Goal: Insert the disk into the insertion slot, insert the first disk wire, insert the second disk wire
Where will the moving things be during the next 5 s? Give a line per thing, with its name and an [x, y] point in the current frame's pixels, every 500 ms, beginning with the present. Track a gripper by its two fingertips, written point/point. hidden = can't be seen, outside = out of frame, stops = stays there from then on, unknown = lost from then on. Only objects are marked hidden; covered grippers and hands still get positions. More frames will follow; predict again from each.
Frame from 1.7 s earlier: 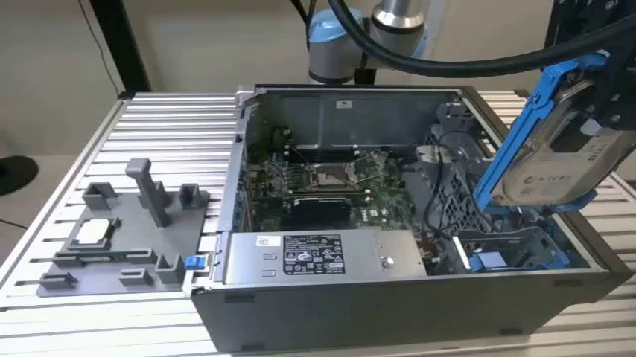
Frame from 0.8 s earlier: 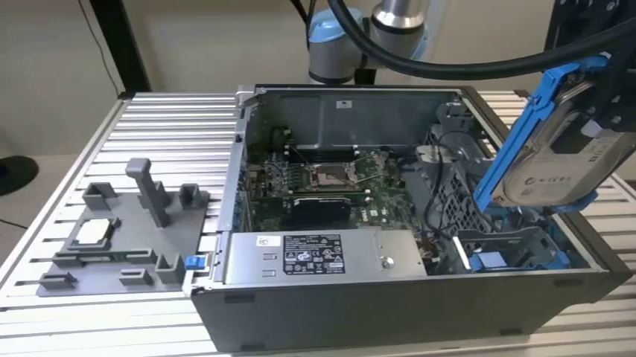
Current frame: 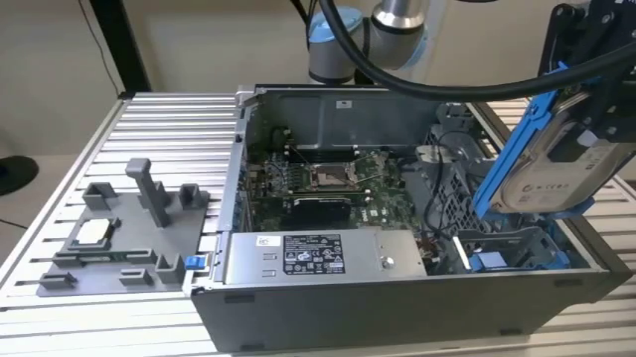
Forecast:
hard disk in blue caddy: [562, 150] [561, 152] [559, 155] [558, 156] [558, 157] [556, 160] [558, 165] [560, 166] stops
gripper: [552, 149]/[552, 149] [549, 153]/[549, 153] [549, 154]/[549, 154] [548, 155]/[548, 155] [548, 156]/[548, 156] [546, 159]/[546, 159] [547, 163]/[547, 163] stops

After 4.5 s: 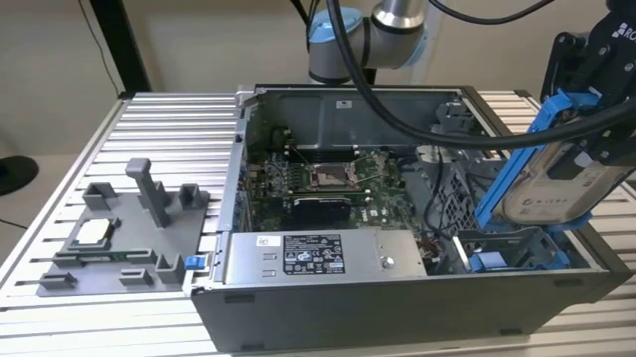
hard disk in blue caddy: [561, 168] [560, 170] [558, 172] [556, 174] [553, 178] [550, 182] [547, 187] [545, 190] [542, 193] [539, 195] [537, 196]
gripper: [551, 166]/[551, 166] [551, 167]/[551, 167] [551, 167]/[551, 167] [548, 170]/[548, 170] [543, 176]/[543, 176] [540, 181]/[540, 181] [537, 186]/[537, 186] [534, 190]/[534, 190] [531, 191]/[531, 191] stops

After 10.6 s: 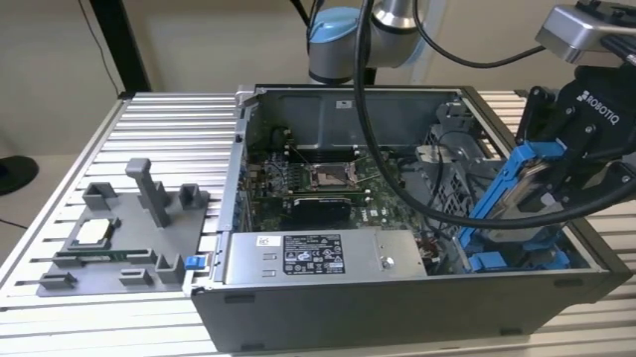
hard disk in blue caddy: [533, 202] [533, 204] [531, 207] [527, 213] [523, 218] [519, 223] [518, 224] [517, 224] [517, 225] [511, 235] [505, 244]
gripper: [521, 199]/[521, 199] [521, 199]/[521, 199] [520, 204]/[520, 204] [516, 209]/[516, 209] [512, 214]/[512, 214] [509, 219]/[509, 219] [508, 220]/[508, 220] [508, 220]/[508, 220] [504, 207]/[519, 230] [499, 182]/[539, 244] [504, 174]/[547, 235]

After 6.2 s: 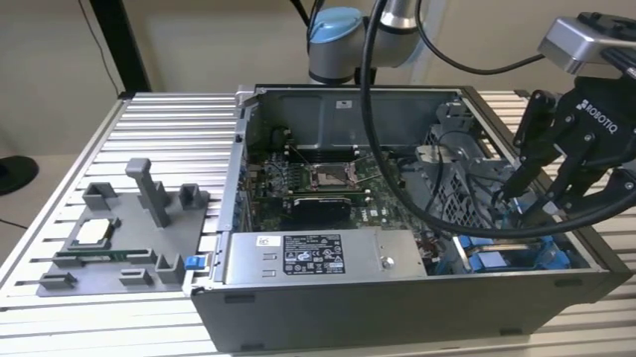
gripper: [508, 167]/[553, 229] [514, 167]/[560, 229] [520, 166]/[566, 228] [519, 165]/[565, 227] [515, 162]/[558, 224] [511, 157]/[553, 218] [510, 156]/[551, 216] stops

